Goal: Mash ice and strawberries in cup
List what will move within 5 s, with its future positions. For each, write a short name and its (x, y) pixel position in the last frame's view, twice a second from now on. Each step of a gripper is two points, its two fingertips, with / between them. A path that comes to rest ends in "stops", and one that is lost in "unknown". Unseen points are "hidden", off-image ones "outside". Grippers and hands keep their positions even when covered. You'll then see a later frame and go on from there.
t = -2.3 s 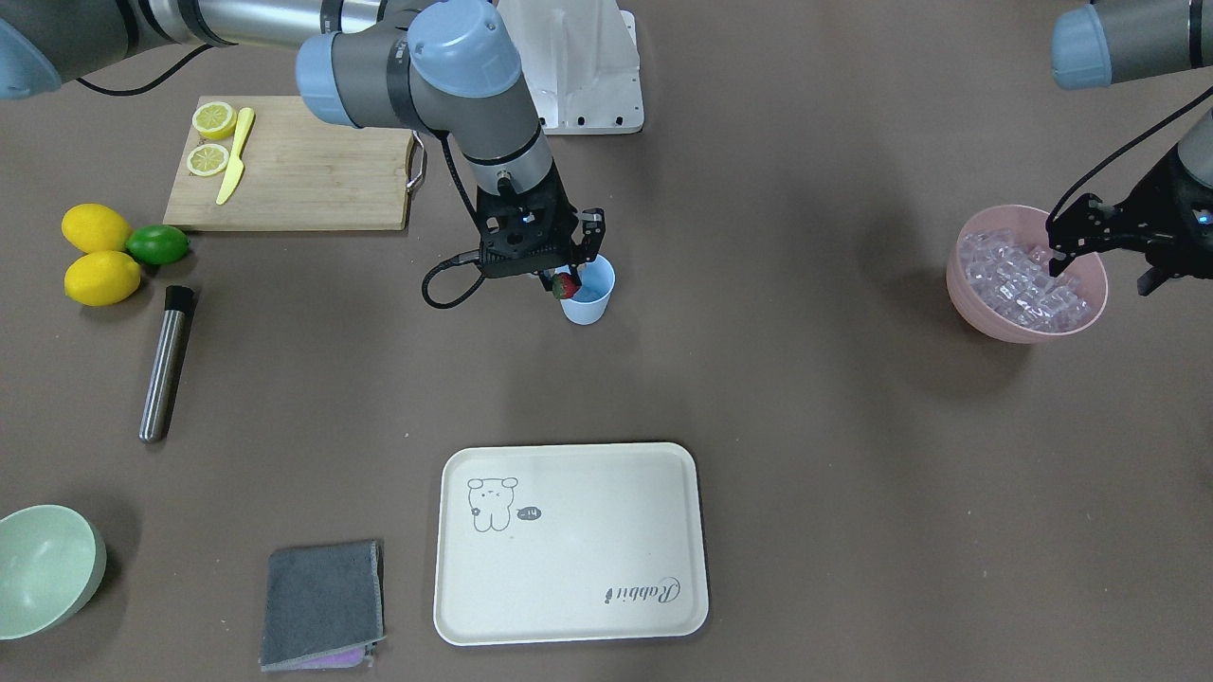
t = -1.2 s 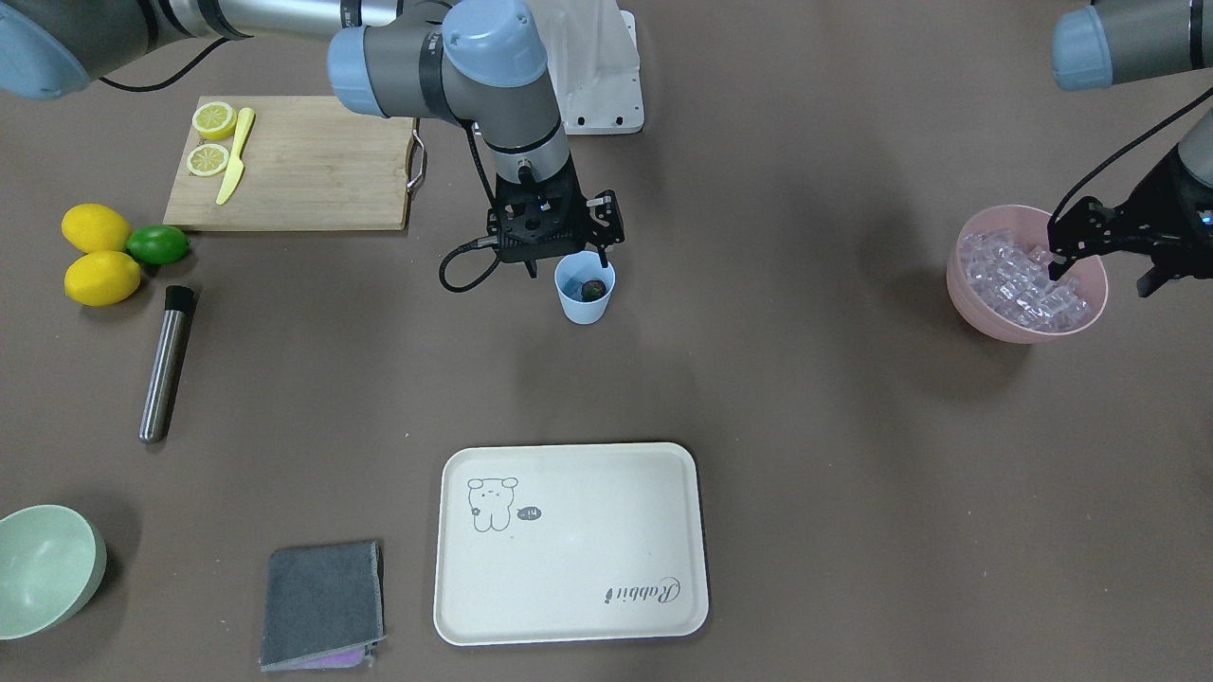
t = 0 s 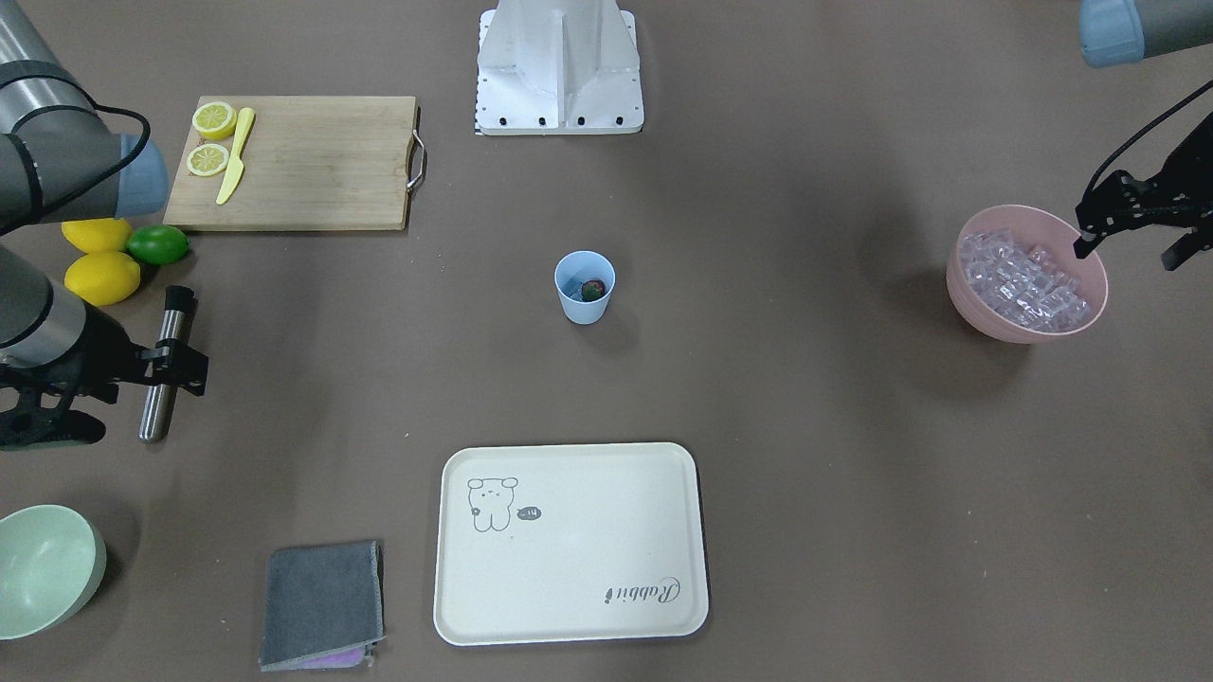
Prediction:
steel muddler with black tip: (167, 364) (167, 364) (167, 364) (178, 355) (223, 321) (268, 286) (378, 254) (507, 223) (546, 211) (564, 218) (579, 242)
robot's left gripper: (1164, 264)/(1081, 253) (1190, 258)/(1104, 248) (1192, 256)/(1106, 247) (1192, 255)/(1106, 247) (1192, 255)/(1106, 246) (1189, 253)/(1103, 244) stops
robot's right gripper: (204, 389)/(124, 396) (149, 395)/(75, 402) (174, 400)/(104, 407) (181, 401)/(135, 407) (173, 400)/(152, 404) (246, 337)/(223, 344) (450, 262)/(426, 273) (532, 229)/(508, 242) (561, 206)/(537, 219) (576, 216)/(553, 229) (593, 240)/(570, 251)

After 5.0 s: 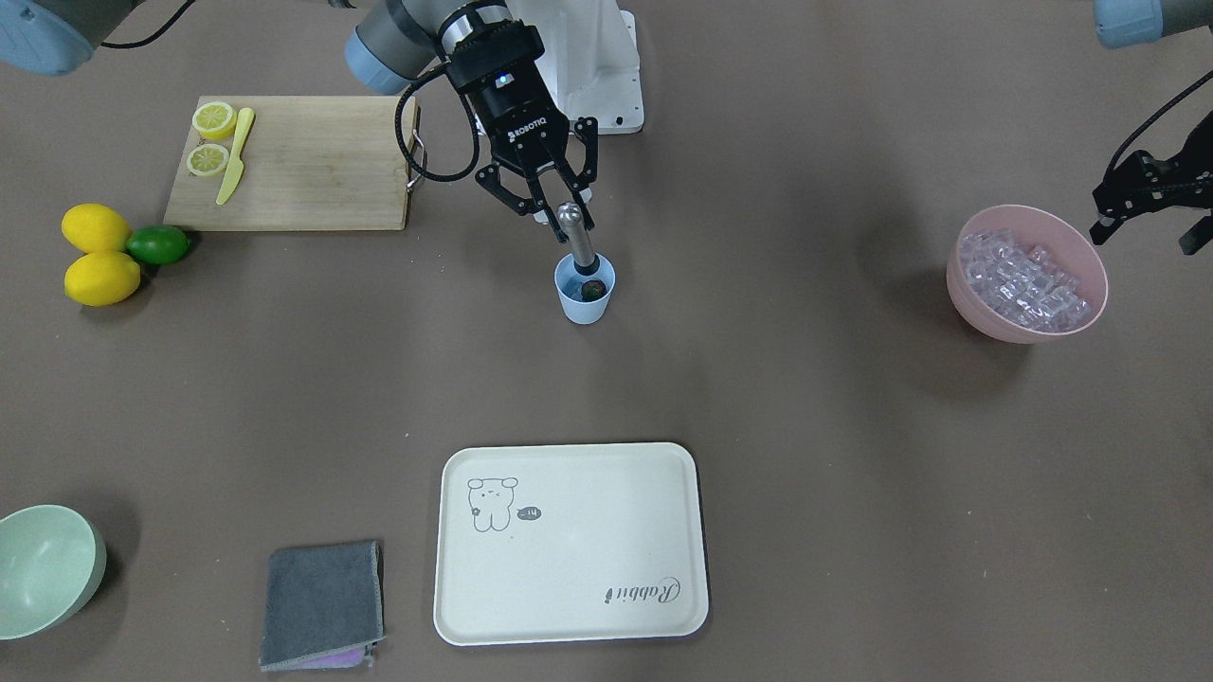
steel muddler with black tip: (578, 239) (583, 262) (591, 252) (599, 243) (595, 253) (591, 264) (563, 265) (510, 257) (394, 273) (231, 307) (156, 333)
robot's right gripper: (593, 238)/(570, 249) (596, 265)/(574, 275) (607, 264)/(584, 274) (619, 239)/(596, 251) (605, 264)/(583, 275) (606, 273)/(584, 283) (616, 253)/(594, 265) (565, 244)/(540, 256) (385, 301)/(359, 310) (216, 347)/(193, 350) (151, 381)/(128, 382)

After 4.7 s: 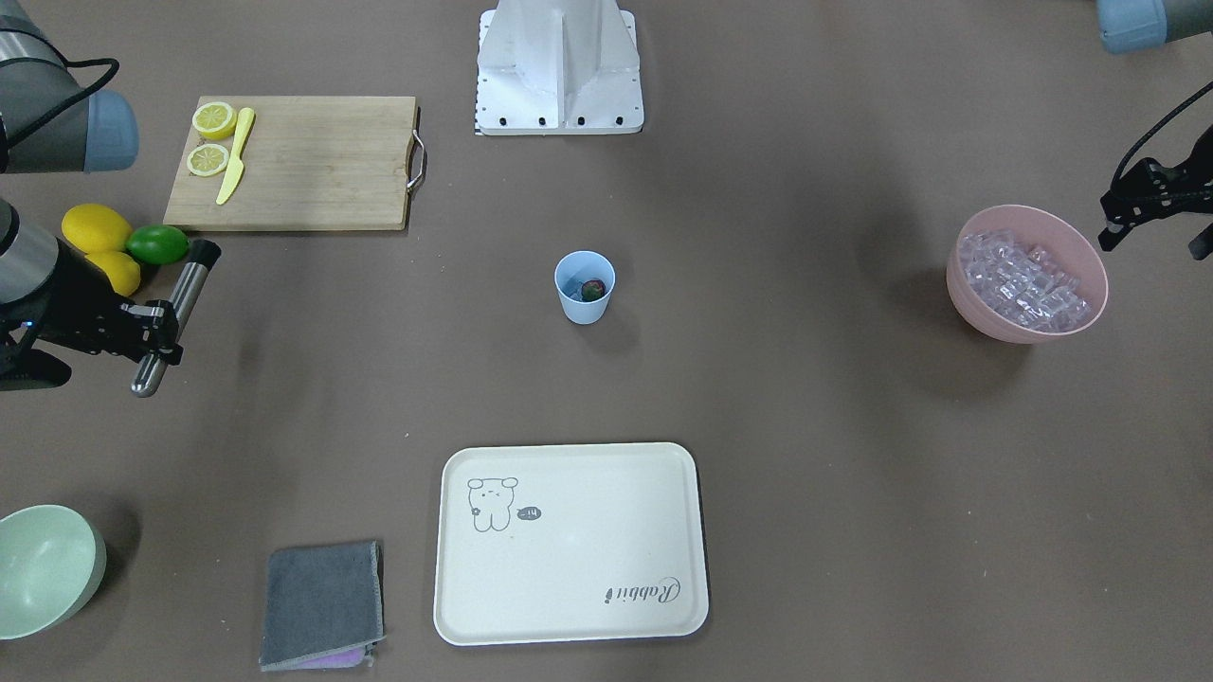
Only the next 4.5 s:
steel muddler with black tip: (174, 318) (147, 340) (138, 351) (141, 355) stops
robot's left gripper: (1191, 253)/(1107, 246) (1192, 253)/(1107, 245) (1193, 254)/(1107, 246) (1202, 258)/(1114, 250) outside/(1202, 257) outside outside outside outside outside
robot's right gripper: (181, 359)/(159, 360) (148, 390)/(125, 391) (149, 392)/(117, 394) (128, 399)/(53, 402) outside outside outside outside outside outside

